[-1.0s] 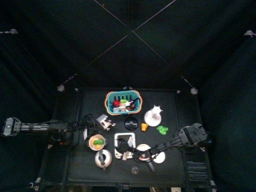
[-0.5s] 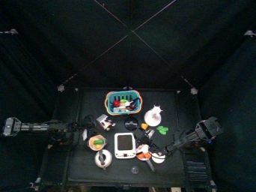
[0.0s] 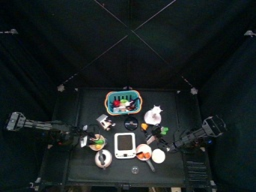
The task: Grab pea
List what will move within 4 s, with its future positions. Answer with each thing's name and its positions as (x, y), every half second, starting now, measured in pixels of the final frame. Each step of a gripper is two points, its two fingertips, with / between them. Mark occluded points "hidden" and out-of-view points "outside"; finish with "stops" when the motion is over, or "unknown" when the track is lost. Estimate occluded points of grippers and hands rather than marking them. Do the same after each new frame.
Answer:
small metal pot: (97, 143) (98, 143) (99, 142) (99, 142) (99, 142) (98, 142) (95, 136) stops
green toy pea pod: (98, 142) (100, 142) (101, 141) (102, 141) (102, 142) (103, 141) (98, 135) (98, 137) hidden
left gripper: (82, 146)/(86, 127) (85, 148)/(89, 128) (89, 149)/(92, 130) (92, 145)/(96, 126) (96, 141)/(101, 122) (99, 136)/(104, 118) (92, 136)/(90, 119) (96, 138)/(101, 120) (100, 137)/(106, 118)
right gripper: (147, 144)/(154, 128) (146, 142)/(155, 130) (144, 141)/(156, 131) (143, 141)/(155, 132) (142, 142)/(154, 133) (141, 142)/(153, 133) (140, 143)/(152, 134) stops

